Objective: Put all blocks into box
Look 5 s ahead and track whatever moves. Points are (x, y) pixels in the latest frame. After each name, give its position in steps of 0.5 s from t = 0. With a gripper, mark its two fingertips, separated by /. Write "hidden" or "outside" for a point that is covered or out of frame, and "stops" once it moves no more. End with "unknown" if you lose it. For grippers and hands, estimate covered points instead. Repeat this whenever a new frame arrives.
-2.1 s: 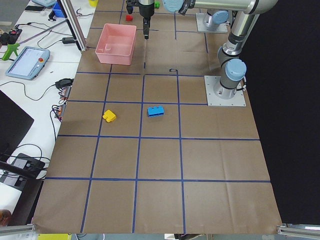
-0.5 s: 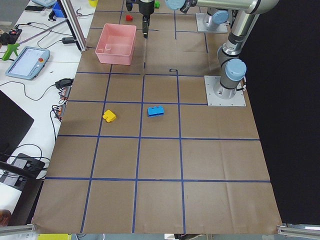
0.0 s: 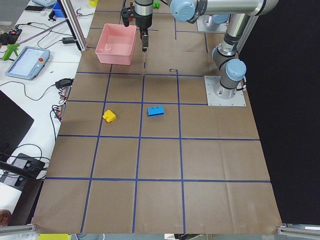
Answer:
robot's left gripper: (144, 50)/(142, 39) (149, 74)/(144, 61) (154, 82)/(148, 69) (158, 93)/(153, 81) (161, 102)/(155, 91) (159, 112)/(153, 100) (154, 118)/(149, 107) (152, 117)/(148, 106) (154, 117)/(150, 106) stops
robot's right gripper: outside outside outside outside outside (154, 3)/outside (156, 6)/(156, 0) (156, 7)/(156, 1) (157, 7)/(157, 2) stops

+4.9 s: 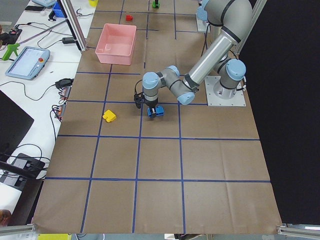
blue block: (155, 112) (140, 93) (124, 75) (117, 59) (115, 44) (115, 43) (116, 51) hidden hidden (116, 50) (116, 50)
green block: (156, 5) hidden hidden hidden hidden hidden hidden hidden hidden (124, 46) (125, 46)
robot's left gripper: (153, 116)/(151, 109) (145, 112)/(144, 104) (123, 85)/(124, 77) (104, 54)/(107, 47) (107, 41)/(109, 35) (111, 40)/(112, 33) (106, 43)/(107, 33) (100, 63)/(99, 51) (99, 93)/(101, 80) (96, 109)/(104, 97) (98, 116)/(108, 106)
robot's right gripper: (158, 8)/(158, 3) (158, 6)/(158, 2) outside outside outside (130, 4)/(130, 2) (127, 9)/(128, 7) (121, 22)/(123, 20) (118, 32)/(120, 30) (120, 33)/(122, 29) (122, 18)/(122, 11)

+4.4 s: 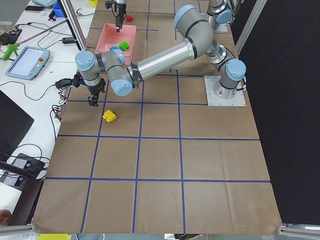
yellow block: (110, 116) (110, 116) (110, 116) (111, 116) (111, 116) (110, 115) (104, 102) (99, 90) (103, 73) (108, 57) (111, 44)
robot's left gripper: (97, 106)/(103, 94) (96, 114)/(107, 104) (104, 118)/(114, 108) (107, 120)/(116, 110) (106, 119)/(115, 111) (106, 119)/(113, 112) (101, 115)/(108, 109) (95, 94)/(100, 87) (101, 63)/(104, 56) (111, 47)/(111, 40) (110, 45)/(110, 36)
robot's right gripper: (119, 33)/(122, 30) (120, 24)/(120, 18) (126, 6)/outside (129, 8)/(130, 1) (132, 15)/(133, 8) (132, 20)/(132, 13) (131, 21)/(131, 15) (131, 22)/(131, 16) (130, 21)/(130, 18) (127, 15)/(127, 12) (129, 10)/(129, 7)

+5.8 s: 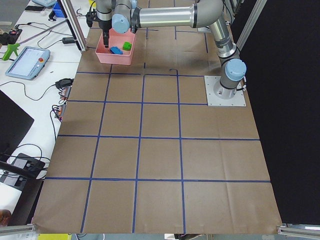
robot's left gripper: (108, 47)/(108, 36) (128, 41)/(129, 30) (142, 41)/(144, 30) stops
robot's right gripper: (130, 3)/(131, 0) (126, 11)/(128, 9) (118, 28)/(121, 27) (115, 31)/(120, 29) (120, 23)/(124, 19) (139, 8)/(139, 3) (153, 5)/outside (159, 0)/outside outside outside (158, 0)/outside

